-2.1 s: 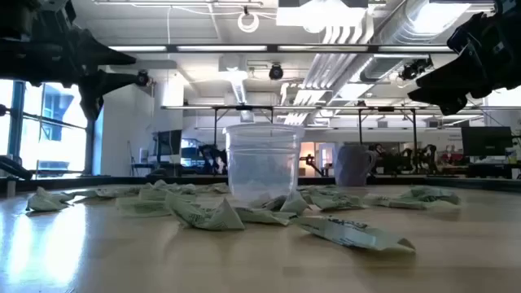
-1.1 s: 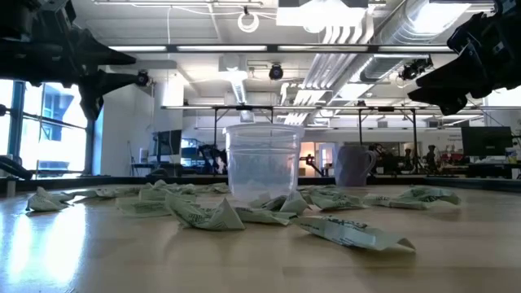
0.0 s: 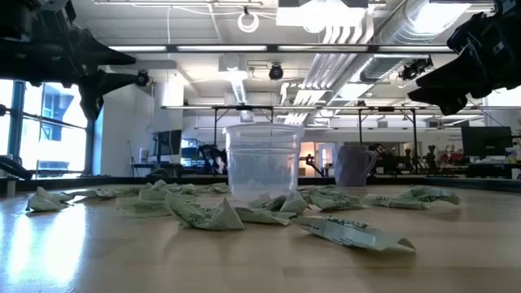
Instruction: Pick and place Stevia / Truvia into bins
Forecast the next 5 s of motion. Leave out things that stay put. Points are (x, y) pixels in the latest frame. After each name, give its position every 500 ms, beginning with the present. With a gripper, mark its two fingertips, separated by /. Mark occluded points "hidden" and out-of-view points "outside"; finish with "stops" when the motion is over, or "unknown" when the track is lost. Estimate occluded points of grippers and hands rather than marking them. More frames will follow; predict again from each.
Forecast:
green sweetener packet: (420, 191) (420, 191) (420, 191) (420, 191) (420, 191) (420, 191) (421, 191) (422, 191) (397, 171) (321, 120) (265, 100)
robot's left gripper: (140, 79)/(136, 61) (140, 79)/(136, 61) (141, 89)/(143, 73) (139, 89)/(141, 72) (142, 77)/(142, 58) (142, 77)/(142, 58) (142, 79)/(141, 60) (140, 89)/(139, 70) stops
robot's right gripper: (416, 85)/(407, 98) (416, 85)/(407, 98) (416, 85)/(407, 98) (402, 32)/(398, 56) outside/(401, 17) (414, 118)/(407, 125) (427, 174)/(405, 171) (427, 198)/(405, 193) (438, 208)/(434, 206) (297, 81)/(297, 82) (257, 104)/(257, 104)

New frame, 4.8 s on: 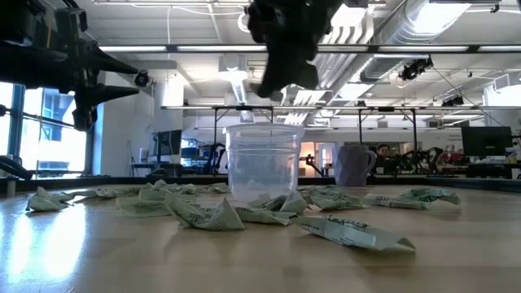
green sweetener packet: (265, 91) (265, 112) (267, 132) (262, 191) stops
green sweetener packet: (319, 189) (319, 189) (319, 189) (319, 189) (319, 189) (319, 189) (321, 189) (305, 161) (270, 143) (270, 188) (270, 188)
robot's left gripper: (139, 91)/(139, 72) (138, 91)/(138, 71) (138, 91)/(137, 71) (138, 91)/(137, 71) (139, 91)/(138, 72) (141, 94)/(143, 77) (141, 94)/(143, 77) (141, 93)/(142, 76) (141, 92)/(141, 73) (133, 101)/(135, 94) (145, 148)/(158, 144)
robot's right gripper: (260, 98)/(260, 98) (262, 117)/(262, 117) (264, 133)/(264, 134) (289, 105)/(303, 110) (332, 170)/(350, 168) (312, 181)/(337, 182) (320, 200)/(333, 200) (279, 130)/(279, 131) (262, 122)/(266, 126) (322, 109)/(330, 106) (391, 141)/(389, 133)

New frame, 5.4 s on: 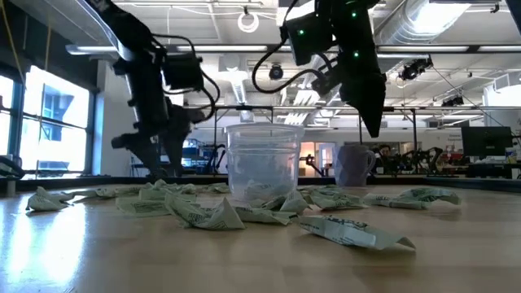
green sweetener packet: (164, 186) (164, 186) (174, 156) (227, 132) (249, 135) (251, 157) (253, 179) (254, 187) (254, 187) (254, 187) (246, 187)
green sweetener packet: (225, 189) (225, 189) (225, 189) (225, 189) (226, 189) (227, 190) (228, 190) (230, 190) (231, 150) (245, 121) (245, 154)
robot's left gripper: (160, 180)/(179, 175) (164, 190)/(170, 190) (187, 147)/(188, 147) (244, 113)/(245, 103) (214, 122)/(216, 119) (216, 150)/(215, 147) (238, 179)/(235, 179) (237, 198)/(236, 200) (217, 159)/(216, 160) (248, 108)/(248, 108) (249, 139)/(240, 134)
robot's right gripper: (378, 134)/(378, 126) (357, 127)/(362, 118) (353, 66)/(370, 60) (370, 56)/(383, 51) (428, 119)/(444, 122) (415, 119)/(428, 118) (414, 122)/(429, 121) (412, 123)/(430, 122) (437, 127)/(444, 127) (449, 155)/(444, 165) (439, 165)/(446, 174)

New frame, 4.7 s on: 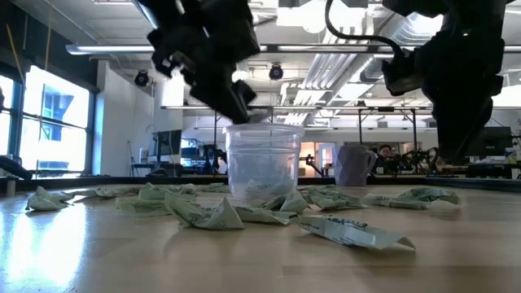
clear plastic tub: (263, 163) (249, 163) (249, 163) (249, 163) (249, 163) (249, 163) (249, 163) (248, 161) (247, 158) (234, 152) (259, 162)
green sweetener packet: (262, 191) (248, 192) (248, 192) (248, 192) (248, 192) (248, 192) (248, 192) (248, 190) (248, 186) (243, 179) (259, 189)
green sweetener packet: (270, 188) (257, 189) (257, 189) (257, 189) (257, 189) (257, 189) (257, 189) (257, 187) (257, 183) (252, 174) (269, 186)
green sweetener packet: (254, 187) (240, 187) (240, 187) (240, 187) (240, 187) (240, 187) (240, 187) (240, 185) (239, 181) (233, 176) (249, 184)
green sweetener packet: (255, 119) (239, 177) (239, 177) (239, 177) (239, 177) (239, 177) (239, 177) (238, 176) (238, 173) (230, 167) (250, 174)
green sweetener packet: (396, 202) (396, 202) (406, 196) (301, 127) (257, 116) (255, 144) (252, 171) (250, 179) (250, 174) (243, 166) (262, 176)
green sweetener packet: (434, 197) (434, 197) (435, 197) (438, 204) stops
green sweetener packet: (140, 190) (140, 190) (140, 190) (140, 190) (146, 184) (156, 176) (166, 167) (197, 161) (241, 157) (236, 160) (255, 168)
robot's left gripper: (248, 131)/(245, 129) (250, 101)/(241, 97) (170, 66)/(166, 62) (113, 99)/(113, 95) (111, 119)/(114, 111) (130, 176)/(135, 177) (147, 195)/(148, 196) (245, 91)/(245, 90) (255, 131)/(254, 125) (232, 80)/(234, 66) (167, 48)/(170, 41)
robot's right gripper: (447, 159)/(452, 167) (431, 176)/(440, 187) (435, 209)/(440, 208) (305, 97)/(306, 97) (277, 115)/(283, 119) (340, 95)/(342, 93) (379, 118)/(383, 116) (395, 128)/(402, 131) (348, 130)/(354, 132) (322, 163)/(333, 165) (303, 174)/(299, 166)

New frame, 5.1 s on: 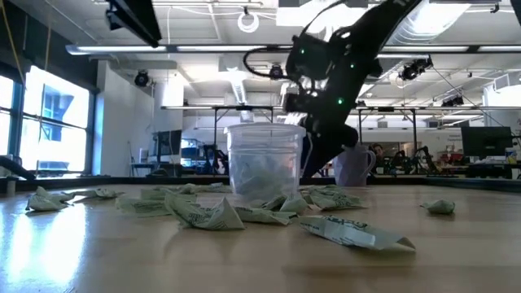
green sweetener packet: (304, 191) (304, 191) (303, 189) (286, 120) (276, 156) (274, 169) stops
green sweetener packet: (171, 189) (171, 189) (171, 189) (171, 189) (171, 189) (171, 189) (171, 189) (183, 177) (214, 148) (246, 118) (262, 121)
robot's left gripper: (157, 49)/(160, 42) (138, 78)/(144, 71) (140, 78)/(145, 71) (145, 79)/(150, 74) (134, 105)/(139, 102) (158, 153)/(168, 149) (165, 179)/(185, 174) (166, 196)/(178, 195) (179, 171)/(180, 171) (263, 89)/(263, 88) (268, 138)/(274, 132)
robot's right gripper: (304, 180)/(299, 173) (297, 197)/(292, 193) (302, 197)/(302, 196) (279, 107)/(278, 107) (282, 107)/(281, 115) (335, 117)/(336, 116) (336, 118)/(338, 115) (340, 121)/(342, 117) (335, 88)/(341, 84) (360, 68)/(369, 64) (367, 61)/(376, 60)

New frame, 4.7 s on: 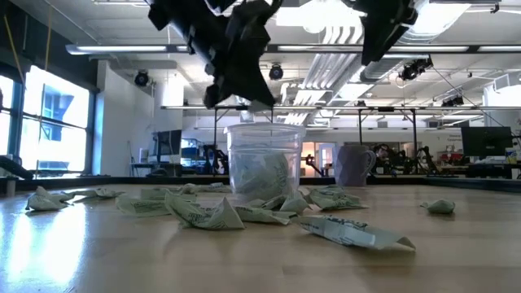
green sweetener packet: (274, 169) (274, 169) (274, 169) (274, 169) (274, 169) (274, 169) (274, 169) (273, 165) (283, 169) stops
green sweetener packet: (258, 107) (264, 131) (270, 155) (273, 165) (273, 165) (273, 165) (273, 165) (270, 163) (276, 169) stops
green sweetener packet: (188, 189) (188, 189) (188, 189) (189, 189) (191, 188) (192, 188) (240, 143) (252, 153) (254, 171) stops
green sweetener packet: (329, 191) (329, 191) (329, 191) (329, 191) (329, 191) (329, 191) (329, 191) (329, 191) (329, 191) (329, 191) (326, 181)
robot's left gripper: (274, 109)/(274, 109) (258, 115)/(270, 100) (155, 158)/(167, 156) (159, 178)/(180, 172) (176, 201)/(197, 196) (190, 190)/(190, 190) (267, 101)/(267, 100) (253, 143)/(258, 138) (217, 98)/(225, 85) (173, 115)/(180, 112) (176, 114)/(183, 111)
robot's right gripper: (366, 65)/(374, 63) (368, 61)/(376, 60) (366, 109)/(377, 107) (371, 151)/(382, 150) (365, 150)/(377, 149) (354, 131)/(365, 131) (363, 100)/(377, 105) (373, 107)/(387, 111) (348, 118)/(359, 122) (339, 179)/(340, 178) (330, 197)/(332, 195)

